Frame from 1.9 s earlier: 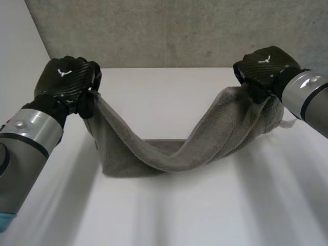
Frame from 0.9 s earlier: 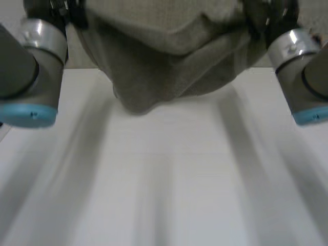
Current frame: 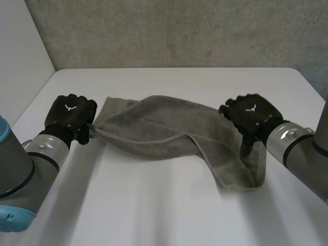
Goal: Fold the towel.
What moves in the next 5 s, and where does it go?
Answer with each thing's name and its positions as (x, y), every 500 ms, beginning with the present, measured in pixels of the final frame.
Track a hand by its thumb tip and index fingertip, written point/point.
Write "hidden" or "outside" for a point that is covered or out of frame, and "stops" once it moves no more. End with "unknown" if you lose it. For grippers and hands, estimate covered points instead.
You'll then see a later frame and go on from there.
grey towel: (183, 134) (184, 134) (184, 134) (187, 117) (188, 91) (187, 111) (175, 59) (170, 107) (187, 136) (179, 153) (180, 147)
left robot hand: (85, 140)/(90, 125) (84, 141)/(89, 126) (84, 142)/(89, 126) (69, 121)/(74, 105) (42, 83)/(47, 65) (72, 70)/(76, 56) (66, 34)/(67, 18) (69, 103)/(73, 86) (51, 125)/(58, 104) (80, 128)/(86, 115) (98, 130)/(105, 94)
right robot hand: (244, 154)/(221, 110) (245, 194)/(223, 144) (239, 190)/(222, 159) (272, 132)/(259, 109) (318, 57)/(308, 33) (274, 60)/(263, 45) (282, 41)/(274, 19) (275, 108)/(262, 88) (320, 112)/(302, 86) (279, 143)/(265, 126) (271, 133)/(257, 103)

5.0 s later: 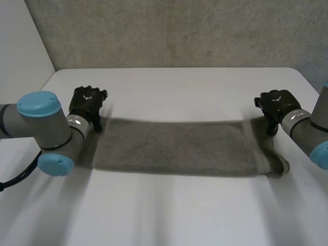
grey towel: (180, 147) (180, 147) (179, 148) (184, 149) (189, 151) (195, 153) stops
left robot hand: (98, 130)/(105, 94) (96, 140)/(105, 98) (94, 149)/(105, 102) (94, 148)/(105, 101) (94, 147)/(105, 99) (94, 147)/(105, 98) (150, 158)/(170, 107) (184, 174)/(208, 125) (165, 162)/(176, 114) (157, 155)/(164, 108) (169, 161)/(184, 115)
right robot hand: (271, 133)/(257, 103) (275, 152)/(258, 121) (279, 172)/(261, 140) (244, 171)/(230, 144) (199, 166)/(187, 144) (154, 161)/(145, 145) (214, 171)/(197, 139) (244, 186)/(227, 146) (247, 182)/(231, 150) (249, 180)/(234, 152) (251, 179)/(236, 150)

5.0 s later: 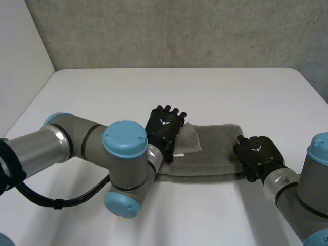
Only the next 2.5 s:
grey towel: (194, 153) (194, 152) (194, 153) (180, 156) (177, 156) (177, 156)
left robot hand: (169, 161)/(184, 115) (150, 148)/(153, 103) (148, 148)/(151, 101) (126, 138)/(128, 88) (138, 134)/(141, 82) (151, 133)/(155, 79)
right robot hand: (251, 179)/(236, 150) (251, 179)/(236, 150) (256, 171)/(242, 145) (175, 183)/(159, 146) (188, 163)/(173, 119) (212, 146)/(200, 98)

